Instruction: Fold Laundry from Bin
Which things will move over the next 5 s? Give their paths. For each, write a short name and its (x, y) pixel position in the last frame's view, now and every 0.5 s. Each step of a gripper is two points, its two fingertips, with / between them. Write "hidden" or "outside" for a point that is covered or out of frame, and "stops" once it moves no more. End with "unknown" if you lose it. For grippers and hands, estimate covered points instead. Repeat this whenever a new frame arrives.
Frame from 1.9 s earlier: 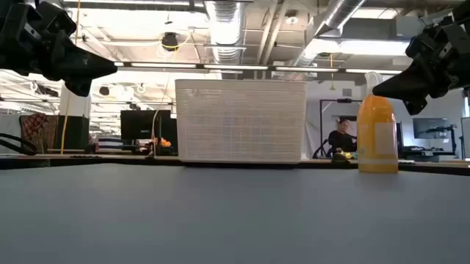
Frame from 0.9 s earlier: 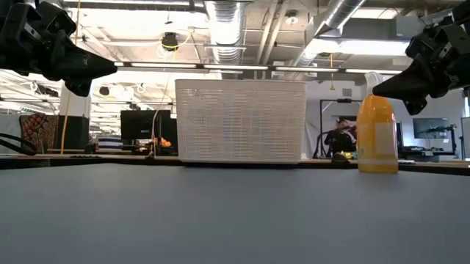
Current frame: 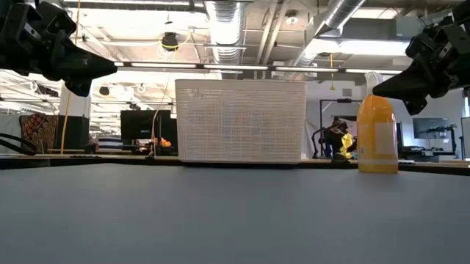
robot's left gripper: (115, 67)/(113, 65) (115, 67)/(113, 65) (115, 67)/(113, 65) (115, 68)/(113, 65) (120, 71)/(120, 68) (123, 62)/(124, 58) (129, 71)/(129, 68) (139, 63)/(137, 54) (157, 55)/(155, 46) stops
robot's right gripper: (373, 93)/(372, 95) (373, 93)/(372, 95) (373, 93)/(372, 95) (373, 93)/(372, 95) (361, 61)/(361, 64) (336, 11)/(336, 13) (268, 38)/(271, 39) (250, 72)/(258, 73) (235, 94)/(244, 94) (238, 76)/(238, 76) (243, 5)/(245, 6)

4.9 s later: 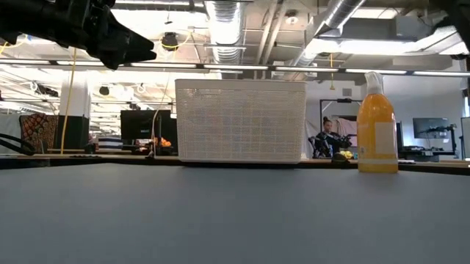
light blue jeans: hidden hidden hidden hidden (239, 53) (261, 49) (278, 90) (282, 126) (323, 139) (347, 139) (347, 138)
robot's left gripper: (157, 53)/(155, 45) (156, 56)/(152, 46) (156, 56)/(154, 50) (157, 60)/(157, 55) (158, 58)/(158, 53) (159, 57)/(158, 52) (158, 58)/(157, 47) (152, 83)/(148, 66) (216, 74)/(215, 54) (237, 83)/(252, 81) (238, 103)/(254, 95)
robot's right gripper: outside (238, 71)/(248, 72) (234, 105)/(245, 107) (234, 59)/(235, 59) outside outside outside (327, 84)/(324, 91) (424, 73)/(412, 81) outside outside

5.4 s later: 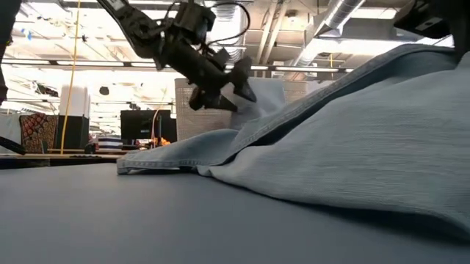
light blue jeans: (345, 141) (336, 140) (305, 133) (268, 126) (263, 127) (305, 143) (305, 145) (305, 147) (304, 145) (303, 142) (301, 140)
robot's left gripper: (238, 110)/(255, 102) (275, 70)/(277, 69) outside outside (130, 61)/(130, 61) (115, 103)/(115, 103) (124, 102)/(124, 102) (126, 102)/(127, 101) (146, 24)/(139, 5) outside (219, 72)/(215, 49)
robot's right gripper: outside/(467, 84) (459, 84)/(443, 87) (446, 85)/(431, 87) (442, 87)/(429, 90) outside/(417, 8) outside (366, 20)/(355, 44) (326, 134)/(323, 135) (332, 168)/(331, 168) (279, 58)/(279, 60) (274, 49)/(273, 51)

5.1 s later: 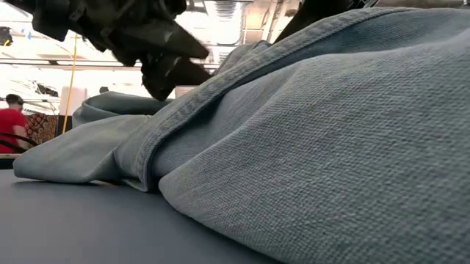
light blue jeans: (301, 139) (301, 139) (298, 139) (294, 136) (253, 132) (255, 132) (256, 132) (232, 120) (191, 100) (161, 87) (175, 99)
robot's left gripper: (214, 82)/(209, 60) (211, 102)/(206, 88) (199, 122)/(187, 107) (142, 73)/(142, 73) (13, 71)/(13, 71) (25, 75)/(25, 75) (49, 79)/(49, 79) outside outside outside outside
robot's right gripper: (274, 49)/(273, 51) (276, 51)/(276, 54) (273, 51)/(272, 54) (322, 92)/(316, 100) (288, 107)/(283, 108) (257, 153)/(250, 149) (257, 174)/(248, 171) (257, 77)/(256, 77) outside outside (366, 26)/(360, 30)

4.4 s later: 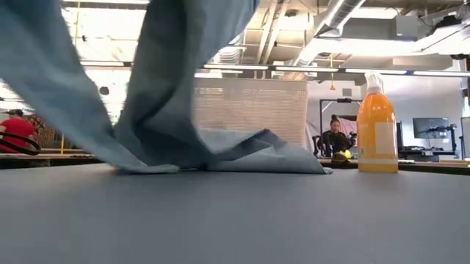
light blue jeans: (158, 84) (172, 97) (187, 108) (202, 114) (202, 113) (202, 113) (202, 113) (202, 113) (203, 114) (196, 110) (183, 102)
robot's right gripper: outside outside/(334, 3) (418, 80)/(405, 81) (397, 31)/(382, 32) (426, 93)/(402, 87) (414, 90)/(392, 83) (428, 88)/(396, 77) outside/(393, 76) (440, 127)/(370, 98) (389, 71)/(382, 69) outside

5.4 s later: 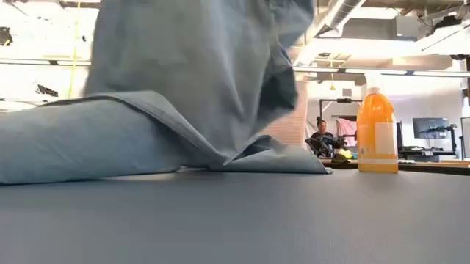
light blue jeans: (173, 95) (154, 84) (228, 121) (246, 136) (250, 138) (250, 138) (250, 138) (250, 138) (250, 131) stops
robot's left gripper: outside outside outside outside (191, 88)/(184, 87) (169, 131)/(153, 138) (173, 135)/(171, 137) (177, 134)/(177, 134) stops

